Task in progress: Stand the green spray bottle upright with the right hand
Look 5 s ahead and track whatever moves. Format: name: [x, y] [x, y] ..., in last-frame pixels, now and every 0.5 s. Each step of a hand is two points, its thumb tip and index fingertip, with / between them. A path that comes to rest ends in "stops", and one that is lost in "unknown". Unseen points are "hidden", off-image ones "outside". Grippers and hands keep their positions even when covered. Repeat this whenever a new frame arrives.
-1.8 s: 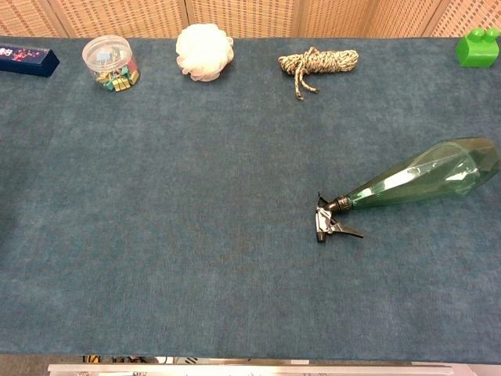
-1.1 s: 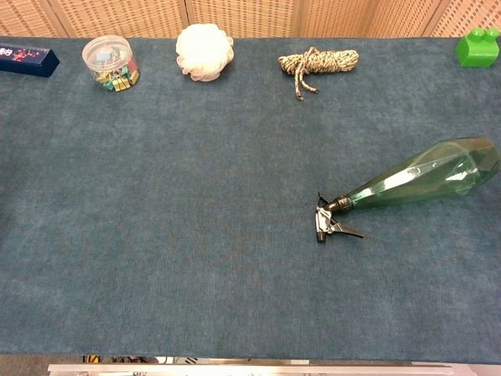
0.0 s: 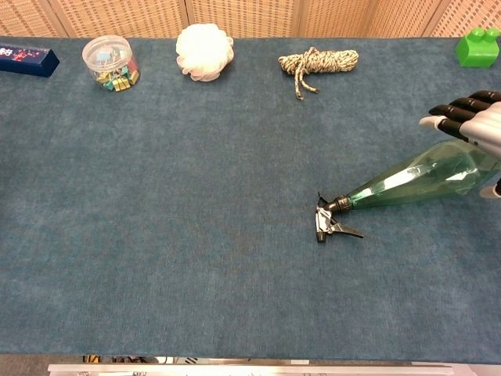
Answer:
green spray bottle: [423, 180] [423, 180] [423, 180] [423, 180] [423, 180] [423, 180] [423, 180] [423, 180] [423, 181] [421, 178] [413, 174]
right robot hand: [481, 193]/[420, 122] [460, 205]/[398, 143] [448, 209]/[387, 150] [436, 212]/[377, 155] [427, 211]/[369, 156] [426, 211]/[368, 157] [424, 210]/[370, 159] [422, 209]/[377, 165] [421, 207]/[383, 169] [419, 205]/[384, 166] [412, 201]/[382, 159]

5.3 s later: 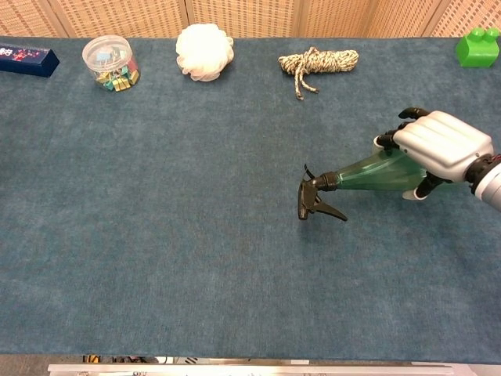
green spray bottle: [402, 168] [375, 158] [364, 152] [364, 134] [373, 119] [388, 107] [400, 111] [408, 117] [414, 119] [412, 117] [410, 117]
right robot hand: [403, 195]/[378, 150] [382, 184]/[359, 138] [369, 180]/[348, 129] [357, 172]/[346, 111] [353, 162]/[352, 100] [357, 152]/[362, 95] [366, 151]/[374, 97] [373, 152]/[382, 102] [378, 154]/[390, 100] [380, 157]/[404, 80] [386, 153]/[421, 61]

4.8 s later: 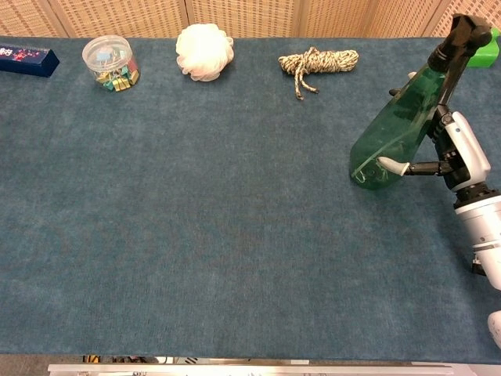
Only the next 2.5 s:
right robot hand: [378, 159]/[409, 75] [398, 143]/[441, 40] [440, 117]/[493, 9] outside outside outside

